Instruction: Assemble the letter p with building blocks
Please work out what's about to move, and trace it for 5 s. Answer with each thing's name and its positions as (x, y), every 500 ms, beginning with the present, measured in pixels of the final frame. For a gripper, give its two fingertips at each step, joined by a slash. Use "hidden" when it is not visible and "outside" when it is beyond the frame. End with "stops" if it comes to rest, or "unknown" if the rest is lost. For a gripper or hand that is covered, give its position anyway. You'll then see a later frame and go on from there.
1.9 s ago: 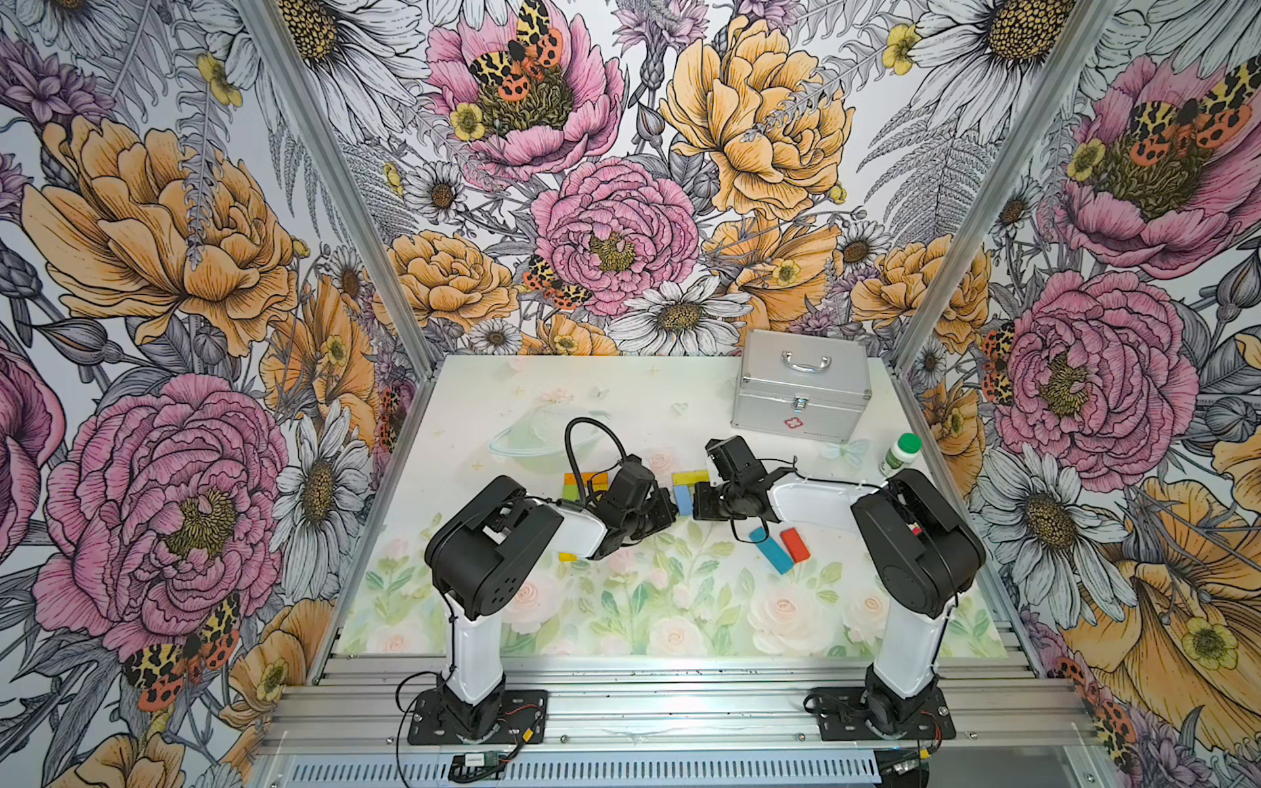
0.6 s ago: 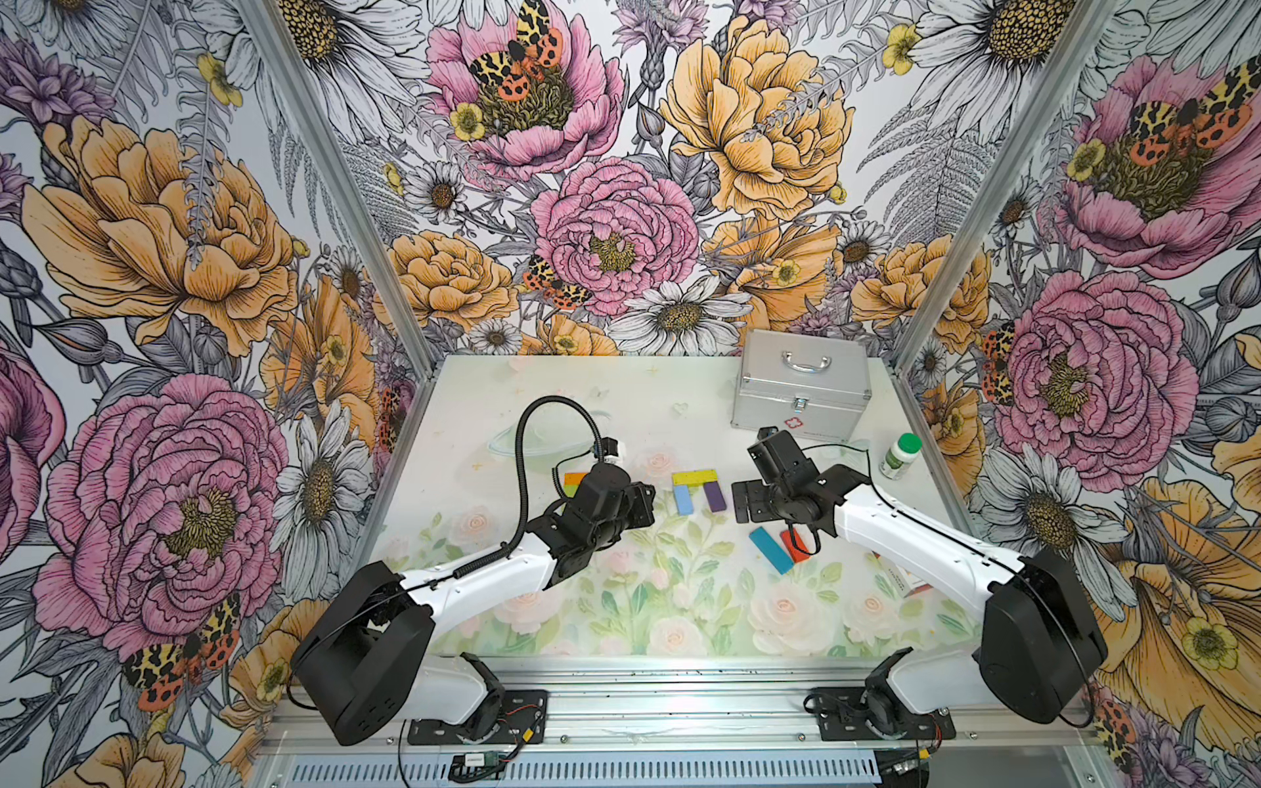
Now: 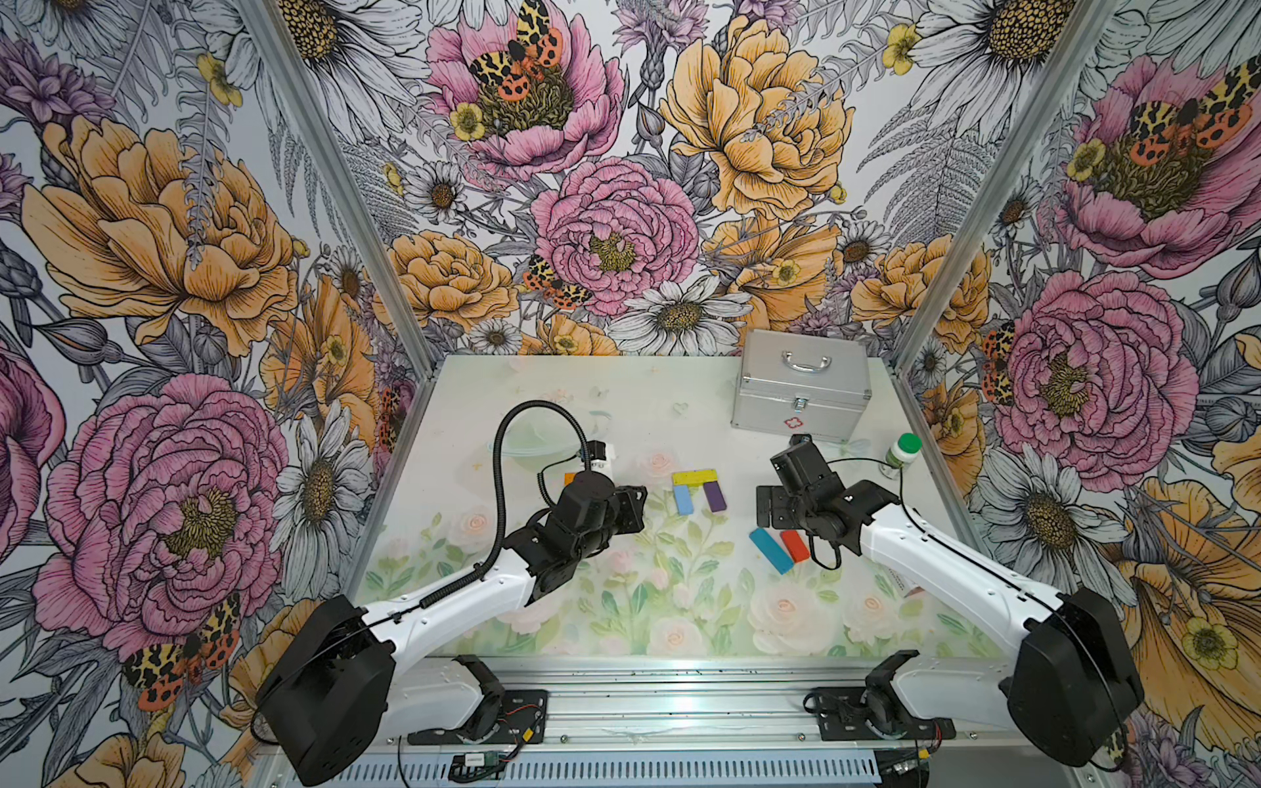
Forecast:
red block: (794, 544) (794, 544) (794, 544) (794, 544) hidden (794, 546) hidden hidden hidden hidden (709, 540)
robot's left gripper: (638, 493)/(646, 492) (654, 503)/(663, 502) (661, 501)/(671, 500) (668, 503)/(677, 502) (668, 501)/(678, 501) (663, 502)/(672, 501) (657, 504)/(667, 503) (654, 508)/(664, 507) (644, 508)/(654, 507) (644, 514)/(654, 512) (663, 519)/(674, 518)
robot's right gripper: (764, 503)/(818, 503) (767, 529)/(817, 522) (772, 539)/(818, 531) (766, 550)/(810, 545) (770, 549)/(809, 546) (785, 536)/(820, 538) (789, 540)/(800, 541) (748, 496)/(762, 493) (712, 533)/(723, 524) (704, 543)/(716, 531) (714, 542)/(734, 534)

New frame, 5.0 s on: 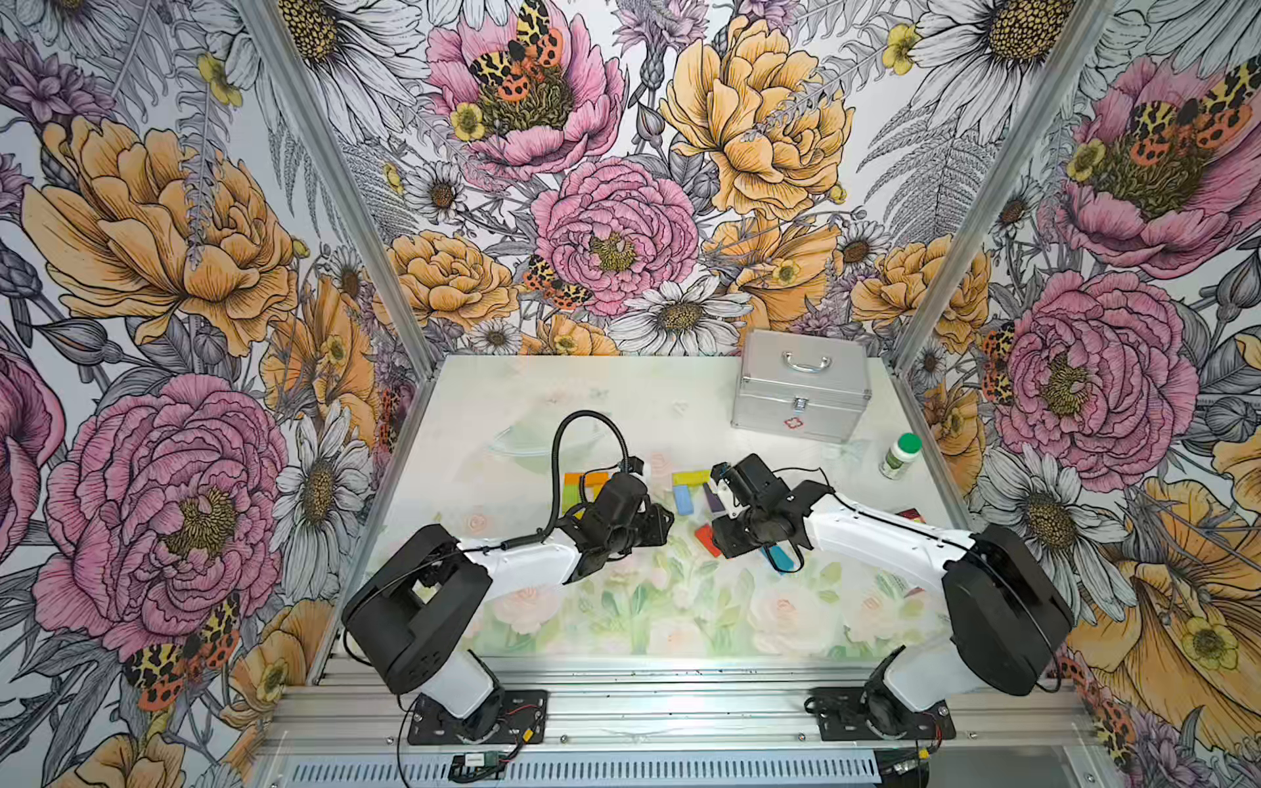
robot's left gripper: (663, 519)/(674, 518) (684, 522)/(688, 522) (693, 523)/(696, 523) stops
robot's right gripper: (714, 542)/(734, 534) (732, 566)/(734, 566) (727, 555)/(729, 555) (729, 549)/(730, 549) (731, 529)/(732, 529) (734, 521)/(736, 522) stops

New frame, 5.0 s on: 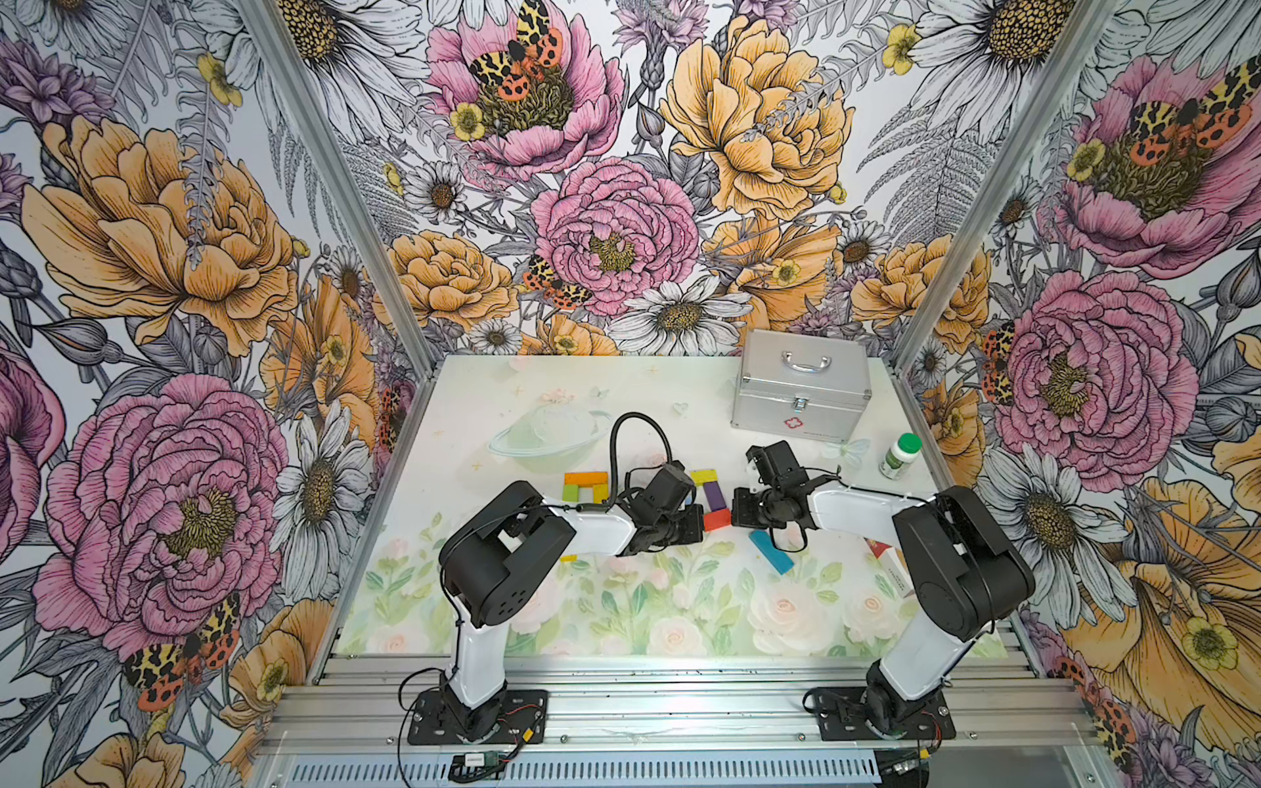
robot's left gripper: (702, 528)/(702, 528) (701, 526)/(701, 526) (700, 525)/(700, 525) (700, 525)/(700, 525) (700, 523)/(700, 523) (694, 504)/(695, 504) (660, 500)/(661, 499) stops
robot's right gripper: (732, 516)/(734, 516) (732, 516)/(733, 516) (730, 516)/(732, 516) (730, 515)/(731, 516) (730, 515)/(731, 515) (731, 514)/(732, 514) (730, 515)/(731, 515) (733, 515)/(734, 515) (753, 520)/(786, 519) (761, 557)/(795, 554) (763, 555)/(777, 553)

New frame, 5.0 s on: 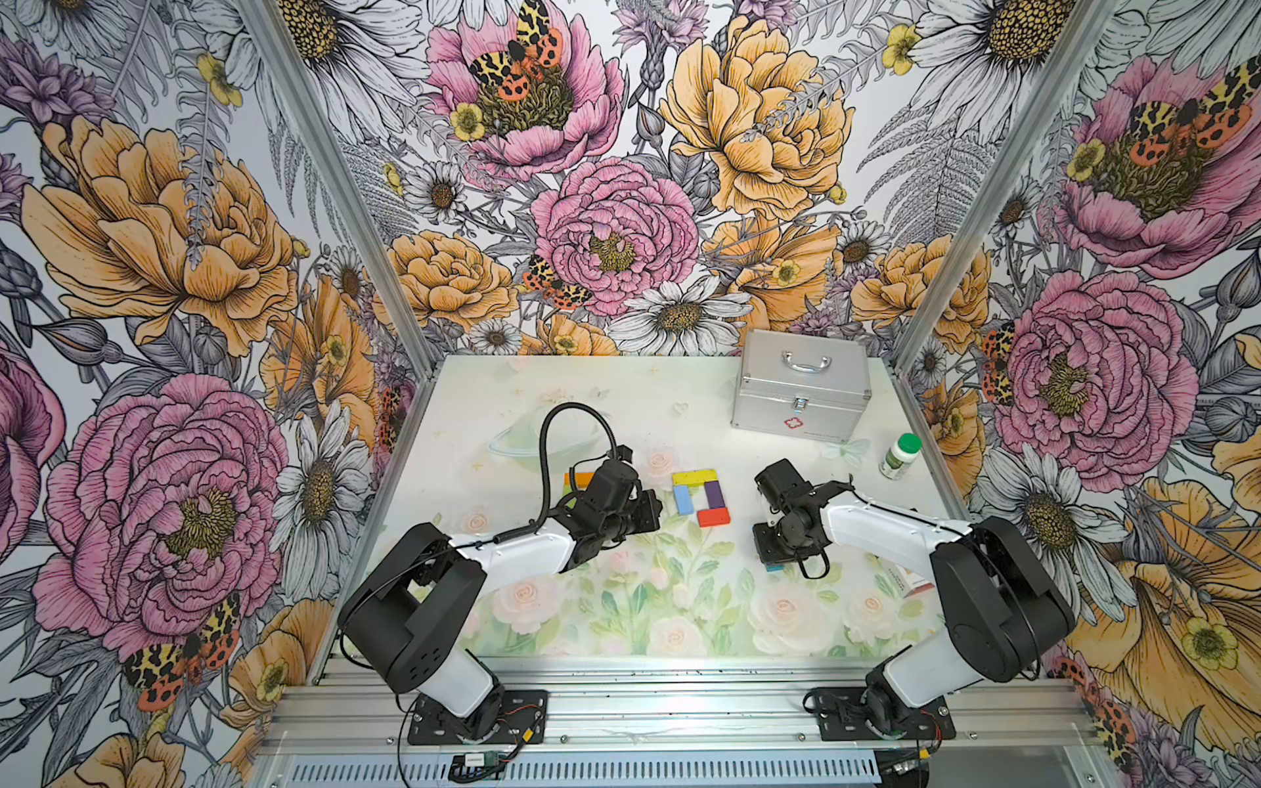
long teal block: (768, 548) (735, 504) hidden hidden hidden (690, 542) stops
robot's left gripper: (659, 506)/(661, 506) (659, 516)/(662, 516) (661, 528)/(664, 527) (662, 527)/(665, 526) (664, 532)/(667, 531) (673, 538)/(673, 538) (679, 547)/(679, 547) stops
robot's right gripper: (763, 555)/(777, 553) (729, 516)/(743, 514) (695, 540)/(709, 538) (690, 548)/(704, 546) (687, 548)/(704, 546) (688, 534)/(704, 533) (719, 550)/(720, 550) (710, 550)/(711, 550) (706, 550)/(707, 550) stops

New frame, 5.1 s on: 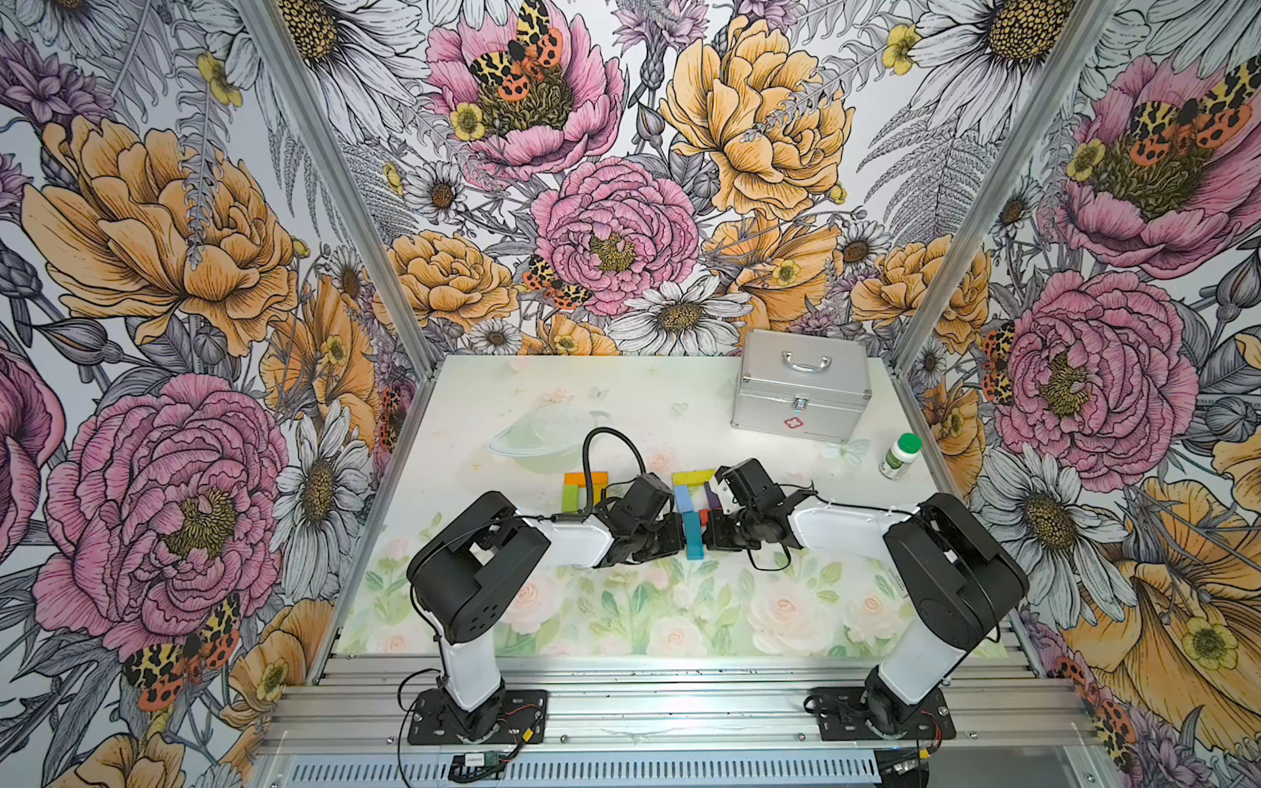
robot's left gripper: (685, 542)/(685, 542) (686, 540)/(686, 540) (678, 537)/(678, 537) (667, 518)/(667, 518) (670, 511)/(670, 511) (673, 510)/(673, 510) (673, 510)/(673, 510) (673, 511)/(673, 511) (674, 511)/(674, 511) (668, 511)/(668, 511) (683, 524)/(683, 524)
robot's right gripper: (702, 540)/(704, 540) (703, 537)/(705, 537) (703, 537)/(704, 537) (741, 515)/(742, 515) stops

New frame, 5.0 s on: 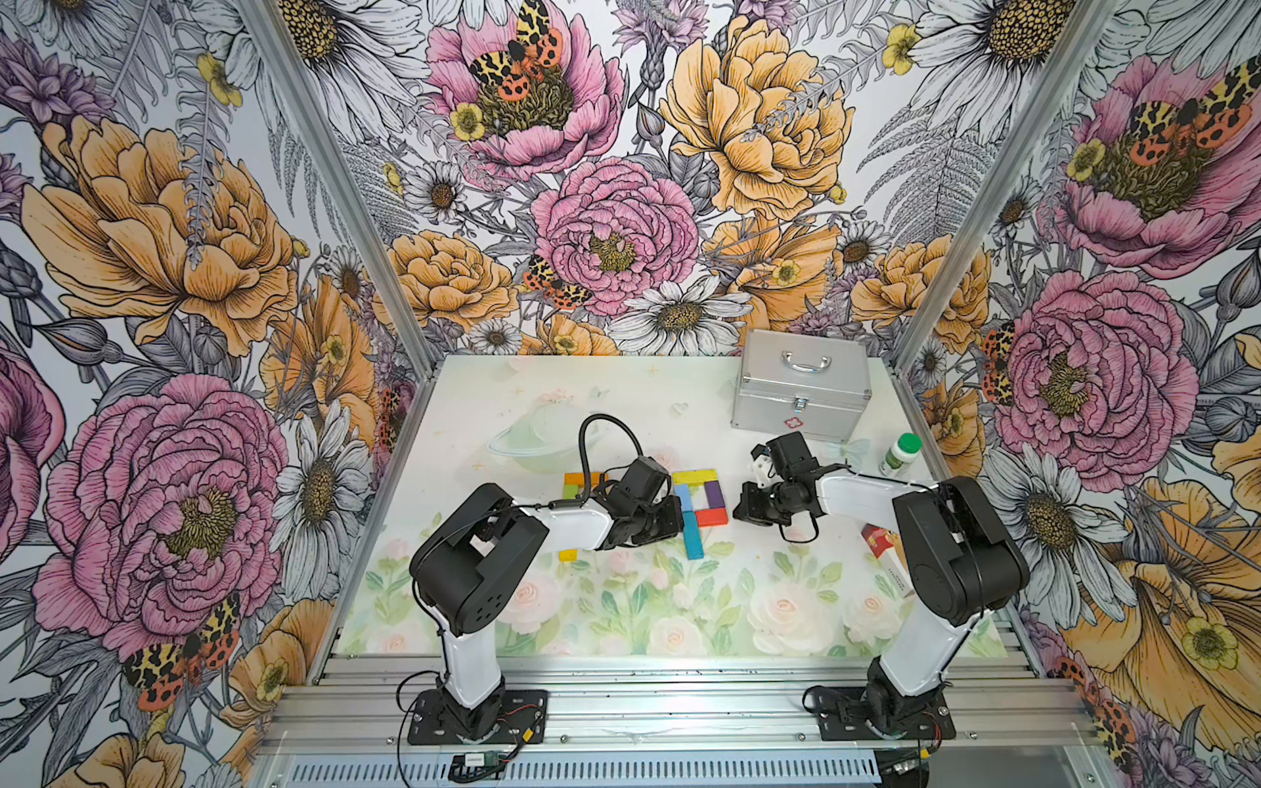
robot's left gripper: (683, 524)/(683, 524) (678, 529)/(678, 529) (676, 531)/(676, 531) (676, 531)/(676, 531) (676, 531)/(676, 531) (676, 531)/(676, 531) (675, 531)/(675, 531) (628, 477)/(672, 475) (506, 449)/(557, 446) (448, 494)/(498, 481) (483, 463)/(533, 461)
robot's right gripper: (735, 515)/(736, 515) (740, 522)/(741, 523) (732, 530)/(733, 530) (726, 531)/(728, 531) (724, 528)/(725, 529) (716, 532)/(717, 532) (709, 534)/(710, 534) (725, 475)/(771, 473) (805, 431)/(858, 440) (835, 474)/(887, 487) (820, 462)/(871, 466)

